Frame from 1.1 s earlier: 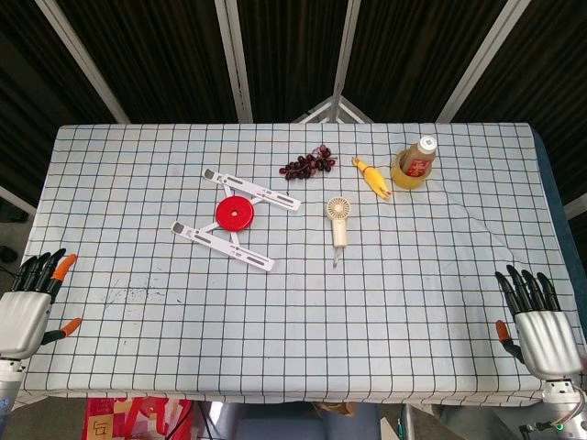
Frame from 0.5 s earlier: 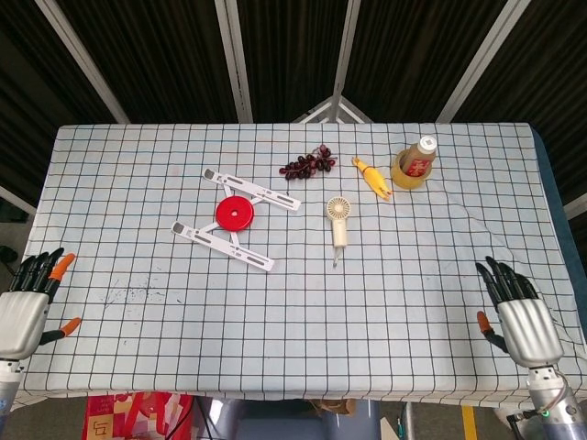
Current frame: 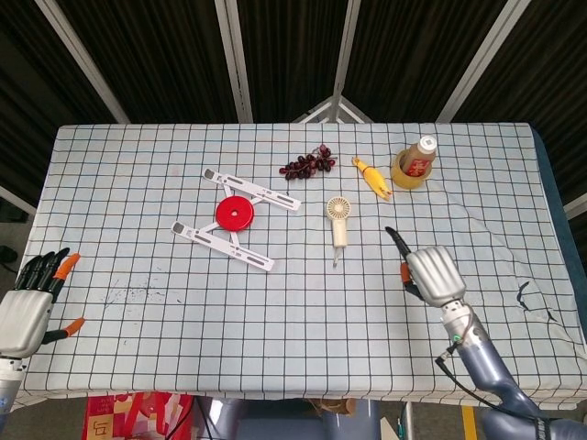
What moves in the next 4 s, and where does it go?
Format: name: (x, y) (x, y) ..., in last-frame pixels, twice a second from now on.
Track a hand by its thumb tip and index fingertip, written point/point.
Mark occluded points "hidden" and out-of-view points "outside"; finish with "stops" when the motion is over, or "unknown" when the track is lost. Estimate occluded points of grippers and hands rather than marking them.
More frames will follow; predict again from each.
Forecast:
right robot hand: (404, 264)/(387, 227) (358, 250)/(345, 219) (353, 249)/(342, 220) (352, 251)/(341, 222) (351, 251)/(340, 222) (351, 253)/(339, 222) (350, 255)/(339, 223) (349, 238)/(338, 205) (427, 264)/(417, 221)

